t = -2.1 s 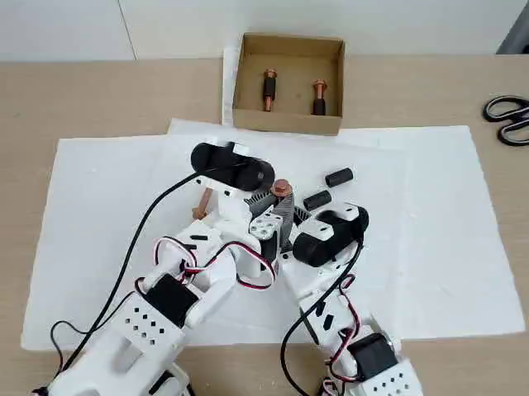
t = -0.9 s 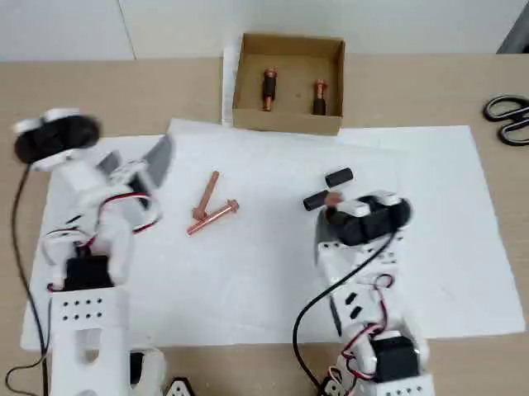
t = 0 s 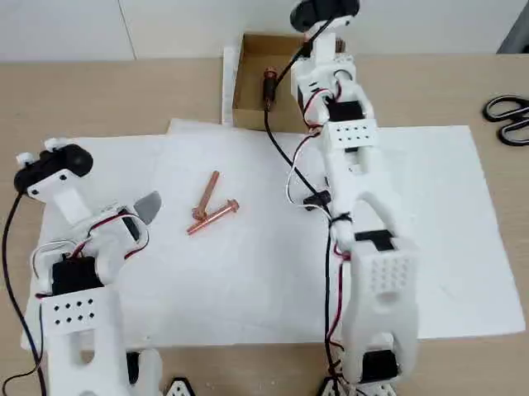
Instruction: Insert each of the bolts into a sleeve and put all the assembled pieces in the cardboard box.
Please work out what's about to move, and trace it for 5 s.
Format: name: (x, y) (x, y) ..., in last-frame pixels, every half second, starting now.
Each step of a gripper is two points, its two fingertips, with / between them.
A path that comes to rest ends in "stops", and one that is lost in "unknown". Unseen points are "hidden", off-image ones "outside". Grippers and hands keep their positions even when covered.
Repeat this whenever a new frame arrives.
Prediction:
copper bolt: (315, 54) hidden hidden hidden (301, 97) stops
left gripper: (117, 208)/(158, 192) (120, 213)/(160, 198) (122, 217)/(161, 205) (124, 221)/(163, 210) (124, 221)/(163, 210) (125, 223)/(164, 212) stops
right gripper: (307, 59)/(325, 57) (303, 70)/(323, 68) (299, 81)/(322, 78) (303, 90)/(328, 89) (332, 110)/(357, 114) (327, 169)/(353, 180) (315, 181)/(340, 195) (306, 189)/(328, 207) (307, 190)/(327, 208) (312, 190)/(329, 207) (313, 187)/(331, 201)

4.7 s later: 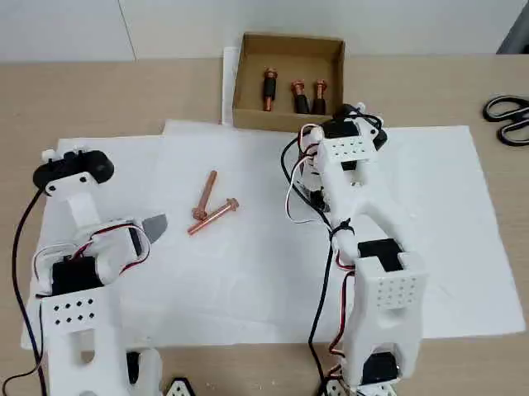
left gripper: (126, 226)/(165, 215) (126, 226)/(165, 215) (126, 226)/(165, 215) (126, 226)/(165, 215) (126, 226)/(165, 215) (126, 226)/(165, 215) (126, 226)/(165, 215) (126, 226)/(165, 217) (126, 227)/(165, 221) (158, 213)/(195, 217) (198, 207)/(229, 227)
right gripper: (315, 190)/(330, 207) (312, 186)/(331, 197) (308, 183)/(334, 185) (309, 205)/(335, 202) (308, 211)/(331, 208) (306, 214)/(327, 211) (305, 218)/(324, 214) (305, 218)/(323, 214) (308, 214)/(325, 210) (327, 211)/(344, 206) (343, 209)/(361, 204)

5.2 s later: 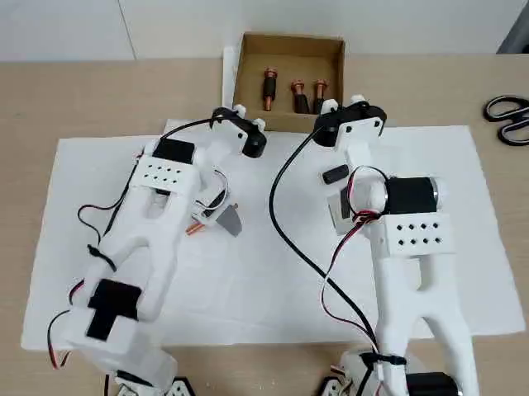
copper bolt: (213, 216) (221, 215) (226, 214) (226, 214) (226, 215) (226, 215) (226, 214) hidden hidden (191, 163) (185, 183)
left gripper: (211, 210)/(238, 235) (215, 210)/(241, 233) (219, 210)/(242, 231) (219, 210)/(240, 232) (218, 210)/(237, 233) (220, 210)/(235, 228) (221, 210)/(233, 226) (233, 204)/(246, 219) (213, 176)/(226, 186) (188, 153)/(203, 159) (183, 168)/(198, 173)
right gripper: (346, 208)/(364, 204) (346, 208)/(364, 204) (346, 208)/(364, 204) (346, 208)/(363, 204) (345, 208)/(363, 204) (345, 208)/(363, 204) (345, 208)/(363, 204) (345, 208)/(363, 204) (350, 203)/(368, 197) (355, 203)/(373, 197) (351, 227)/(370, 220)

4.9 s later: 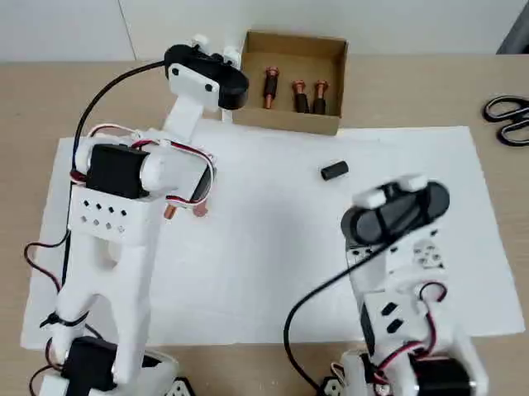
copper bolt: (186, 187) (179, 167) (244, 139) (288, 144) (279, 159) (284, 170) (290, 187) (291, 207) (292, 217) (295, 222) (297, 224)
black sleeve: hidden (342, 221) (322, 219) (306, 221) (301, 222) (299, 223) (299, 224) hidden hidden (298, 228) (298, 228)
left gripper: (185, 172)/(200, 177) (174, 152)/(191, 158) (240, 125)/(261, 126) (282, 129)/(302, 131) (272, 148)/(290, 149) (276, 159)/(294, 159) (282, 177)/(300, 177) (284, 197)/(302, 198) (283, 203)/(304, 206) (283, 193)/(314, 201) (251, 163)/(285, 168)
right gripper: (355, 227)/(374, 220) (334, 227)/(352, 219) (312, 224)/(332, 216) (296, 226)/(316, 218) (291, 227)/(311, 219) (289, 228)/(309, 220) stops

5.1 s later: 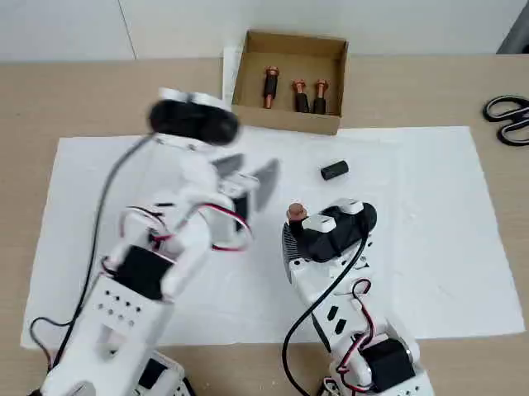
copper bolt: (298, 224) (353, 207) (329, 137) (304, 68) hidden hidden hidden hidden (287, 92) stops
black sleeve: (298, 228) (353, 210) (329, 140) (304, 70) hidden hidden hidden hidden (287, 95) stops
left gripper: (243, 156)/(278, 160) (164, 158)/(200, 162) (164, 163)/(200, 167) (164, 167)/(199, 172) (164, 167)/(199, 172) (164, 167)/(199, 172) (164, 167)/(199, 172) (164, 167)/(199, 172) (175, 174)/(210, 181) (149, 183)/(185, 186) (143, 195)/(178, 199)
right gripper: (288, 229)/(308, 222) (342, 208)/(363, 207) (319, 140)/(338, 138) (296, 73)/(314, 68) (288, 83)/(306, 79) (280, 93)/(298, 90) (275, 93)/(299, 89) (279, 84)/(303, 81) (363, 83)/(389, 84) (386, 135)/(415, 138) (370, 162)/(396, 171)

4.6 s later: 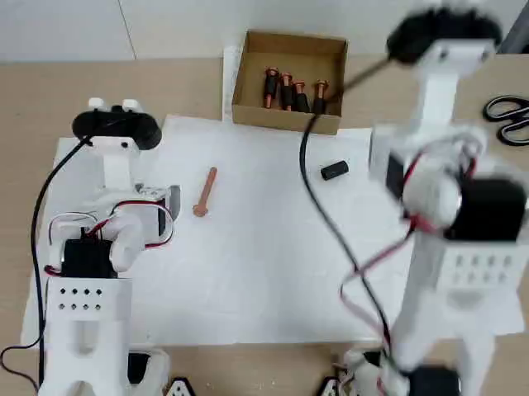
left gripper: (142, 185)/(178, 187) (144, 197)/(178, 202) (145, 209)/(179, 217) (146, 216)/(179, 226) (146, 218)/(179, 227) stops
right gripper: (388, 148)/(417, 152) (365, 165)/(391, 176) (346, 178)/(368, 195) (345, 177)/(364, 196) (360, 182)/(377, 204) (362, 177)/(379, 200) (340, 163)/(352, 186) (331, 161)/(342, 184) (330, 162)/(339, 182) (334, 163)/(342, 180) (343, 167)/(353, 183)

